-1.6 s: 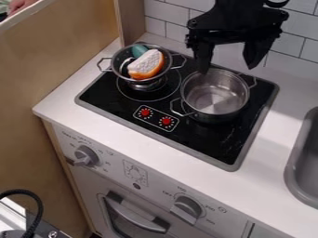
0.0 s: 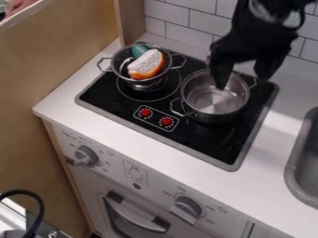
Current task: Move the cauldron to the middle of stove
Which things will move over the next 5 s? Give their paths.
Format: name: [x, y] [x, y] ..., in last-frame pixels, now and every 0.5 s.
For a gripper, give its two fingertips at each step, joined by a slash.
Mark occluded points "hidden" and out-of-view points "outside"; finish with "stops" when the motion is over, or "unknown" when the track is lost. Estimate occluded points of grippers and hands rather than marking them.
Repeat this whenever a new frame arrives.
steel pot: [215, 96] [215, 96] [215, 96] [215, 96] [215, 96] [216, 97] [222, 98] [217, 90] [176, 65] [137, 61] [131, 84]
steel colander: [142, 67] [142, 67] [142, 67] [140, 66] [134, 66] [125, 67] stops
orange and white toy sushi: [146, 65] [146, 65] [146, 65] [147, 67] [143, 62] [133, 50] [135, 53] [135, 53] [135, 53] hidden [135, 53]
teal toy vegetable: [141, 52] [141, 52] [141, 52] [137, 52] [127, 57] [112, 67] [112, 67] [112, 67] [112, 67] [112, 67] hidden
black robot gripper: [220, 89]/[261, 84] [188, 89]/[230, 90] [166, 88]/[207, 93] [160, 90]/[200, 92] [159, 96]/[198, 97] [168, 104]/[199, 106] [188, 101]/[196, 104] [185, 85]/[192, 87] [141, 53]/[149, 56] [102, 46]/[110, 50] [96, 70]/[104, 74]

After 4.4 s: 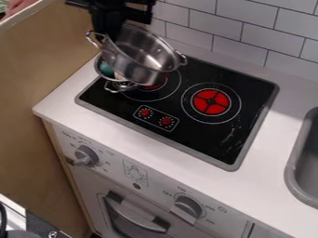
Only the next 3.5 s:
steel pot: [139, 55] [131, 82] [133, 92] [140, 99] [147, 107] [145, 116] stops
black robot gripper: [104, 39]/[112, 43] [96, 69]/[104, 72] [98, 77]/[106, 81] [104, 87]/[113, 91] [111, 97]/[120, 101] [108, 101]/[129, 107] [107, 102]/[143, 106] [134, 81]/[177, 85]

